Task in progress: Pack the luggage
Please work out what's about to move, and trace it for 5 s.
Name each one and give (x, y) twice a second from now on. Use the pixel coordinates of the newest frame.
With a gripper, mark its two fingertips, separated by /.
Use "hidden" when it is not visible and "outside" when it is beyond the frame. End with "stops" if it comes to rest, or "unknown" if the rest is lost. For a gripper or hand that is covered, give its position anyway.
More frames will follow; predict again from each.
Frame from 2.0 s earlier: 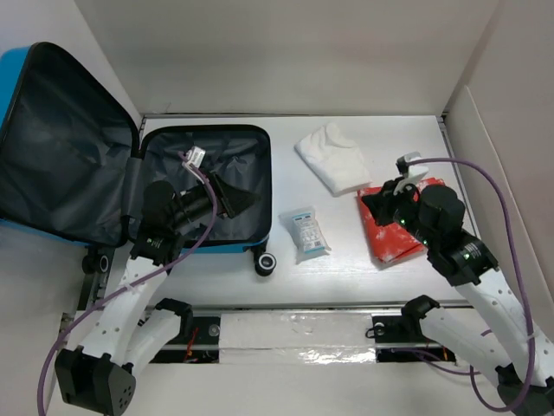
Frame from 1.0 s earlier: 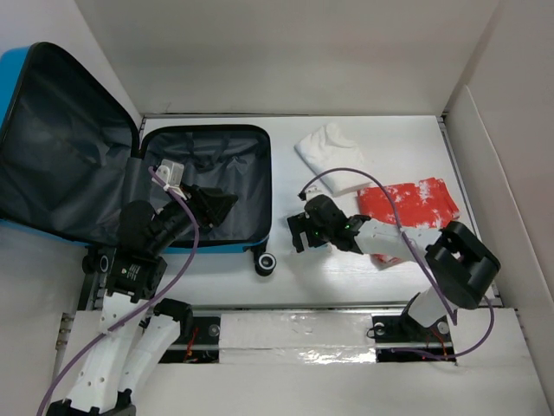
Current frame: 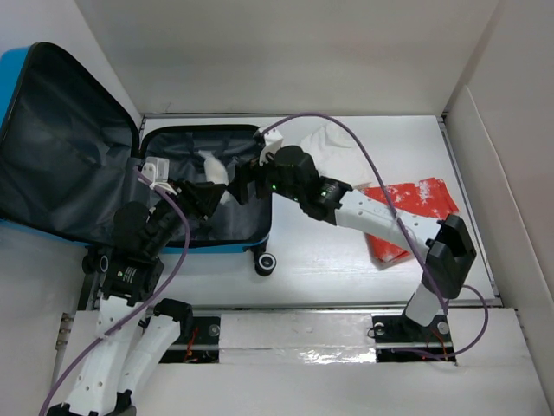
small white and blue packet: (216, 177) (209, 190) (203, 199) (203, 199) (203, 199) hidden (203, 200) (203, 200) (203, 203) hidden hidden
folded white cloth: (334, 159) (334, 159) (334, 159) (334, 159) (334, 158) (319, 147) (277, 144) (226, 171) (218, 180) stops
robot's left gripper: (216, 182)/(226, 183) (291, 161)/(292, 161) (316, 175)/(341, 165) (319, 190)/(340, 179) (329, 181)/(336, 177) (314, 161)/(317, 160) (260, 109)/(263, 108) (206, 180)/(208, 178) (186, 198)/(201, 187) (281, 168)/(283, 168) (345, 225)/(363, 230)
robot's right gripper: (231, 183)/(255, 170) (370, 170)/(370, 170) (392, 180)/(405, 182) (380, 187)/(393, 188) (376, 189)/(389, 189) (374, 189)/(386, 188) (373, 188)/(386, 187) (373, 189)/(386, 188) (378, 188)/(384, 187) (397, 186)/(397, 186) (440, 209)/(454, 234)

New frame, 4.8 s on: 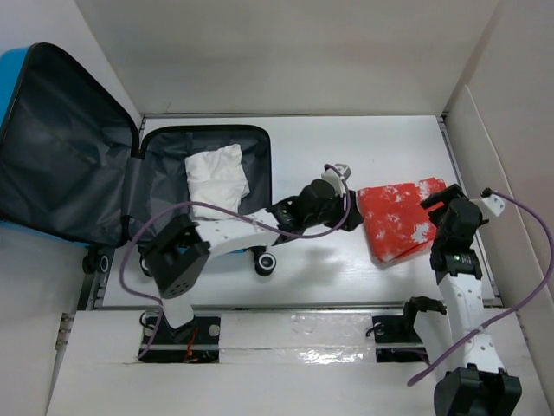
folded red and white garment: (405, 218) (396, 209) (389, 201) (387, 197) (387, 197) (370, 187) (264, 174) (221, 180) (214, 187) stops
robot's left gripper: (348, 214)/(361, 218) (344, 221)/(365, 227) (337, 206)/(360, 209) (327, 200)/(349, 198) (351, 200)/(363, 198) (346, 180)/(349, 180) (214, 151)/(217, 150) (183, 190)/(186, 188) (133, 180)/(142, 171) (74, 235)/(84, 205) (73, 248)/(83, 220)
robot's right gripper: (434, 194)/(451, 212) (435, 224)/(443, 248) (400, 201)/(405, 220) (421, 192)/(432, 212) (408, 191)/(423, 207) (403, 188)/(418, 200) (397, 188)/(413, 198) (391, 190)/(408, 197) (380, 198)/(380, 198) (357, 204)/(360, 203) (354, 202)/(359, 201)

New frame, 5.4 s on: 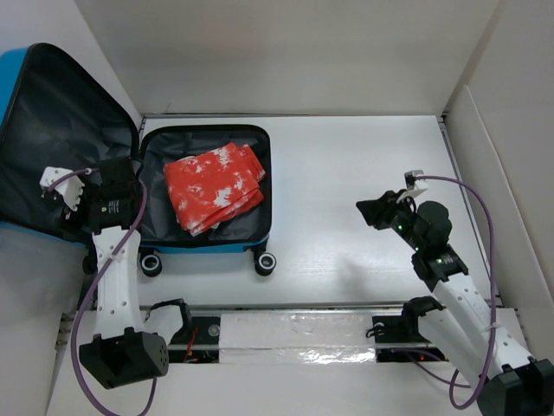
blue suitcase with fish print: (130, 166) (130, 166) (130, 166) (130, 166) (130, 166) (130, 166) (130, 166) (130, 166) (138, 164) (167, 158) (199, 163)
robot's left gripper: (65, 235)/(75, 207) (75, 227)/(81, 210) (29, 138)/(45, 108) (97, 173)/(120, 147) (78, 250)/(95, 217) (73, 264)/(83, 229) (61, 232)/(70, 207) (64, 232)/(65, 229) (71, 223)/(72, 220) (148, 172)/(151, 170) (218, 186)/(221, 185)

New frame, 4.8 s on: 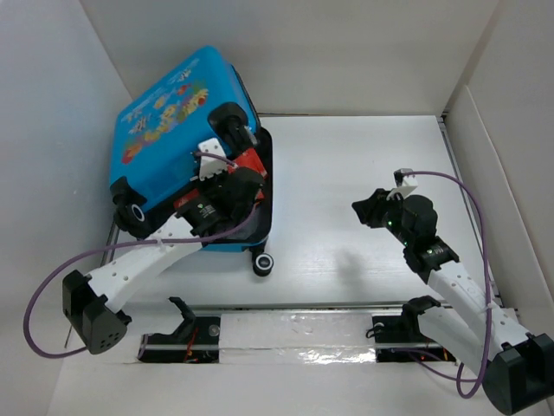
blue suitcase with fish print: (192, 159) (211, 170) (213, 172) (214, 172) (214, 172) (287, 157) (312, 153) (312, 153) (312, 153) (310, 153) (301, 166)
robot's left gripper: (202, 178)/(205, 177) (231, 204)/(240, 202) (177, 180)/(189, 171) (107, 195)/(110, 187) (145, 219)/(147, 213) (263, 233)/(268, 230) (206, 157)/(216, 145) (202, 143)/(210, 132) (228, 146)/(236, 138) (231, 195)/(238, 188) (255, 244)/(265, 239)
robot's right gripper: (353, 202)/(360, 202) (356, 201)/(362, 201) (355, 203)/(355, 203) (349, 203)/(349, 203) (359, 197)/(359, 197) (377, 192)/(377, 192) (405, 174)/(408, 175) (412, 156)/(420, 162) (383, 144)/(392, 153) (362, 136)/(372, 141) (332, 123)/(350, 129)

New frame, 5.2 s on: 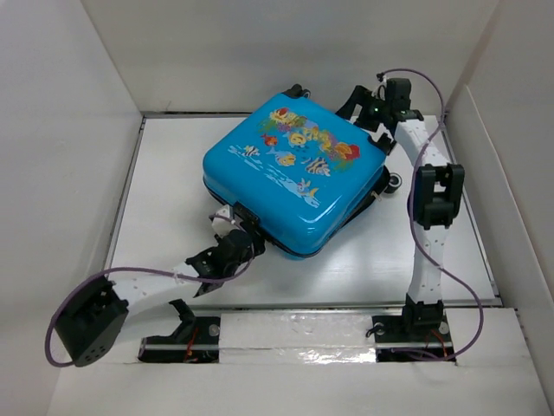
blue suitcase with fish print: (297, 172) (299, 169) (299, 169) (295, 167) (292, 167) (291, 168) (288, 168) (288, 168) (289, 166) stops
robot's left gripper: (248, 242)/(261, 237) (194, 191)/(206, 177) (184, 110)/(197, 95) (215, 147)/(227, 137) (212, 176)/(222, 163) (217, 141)/(228, 128) (219, 142)/(233, 126) (182, 169)/(185, 164) (202, 223)/(203, 222) (221, 186)/(222, 184) (208, 174)/(209, 173)
robot's right gripper: (336, 115)/(353, 123) (402, 115)/(402, 115) (390, 200)/(390, 200) (368, 191)/(368, 191) (365, 167)/(365, 167) (362, 169)/(371, 172) (360, 178)/(377, 183) (368, 201)/(368, 201) (365, 208)/(366, 208) (361, 208)/(362, 208) (365, 211)/(365, 211)

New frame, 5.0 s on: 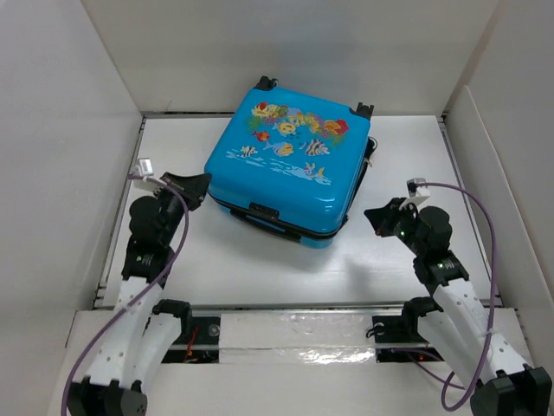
robot's left gripper: (209, 175)/(210, 174) (254, 173)/(256, 173) (270, 237)/(273, 238) (260, 248)/(275, 247) (264, 239)/(278, 237) (268, 239)/(282, 237) (273, 239)/(287, 238) (282, 236)/(296, 236) (287, 237)/(301, 237) (275, 228)/(292, 228) (193, 180)/(204, 166)
robot's right gripper: (365, 210)/(365, 210) (357, 226)/(358, 225) (350, 224)/(355, 223) (345, 225)/(350, 224) (341, 224)/(347, 222) (342, 219)/(348, 217) (342, 218)/(342, 218) (336, 229)/(336, 229) (321, 248)/(321, 248) (299, 235)/(299, 235) (310, 238)/(310, 238)

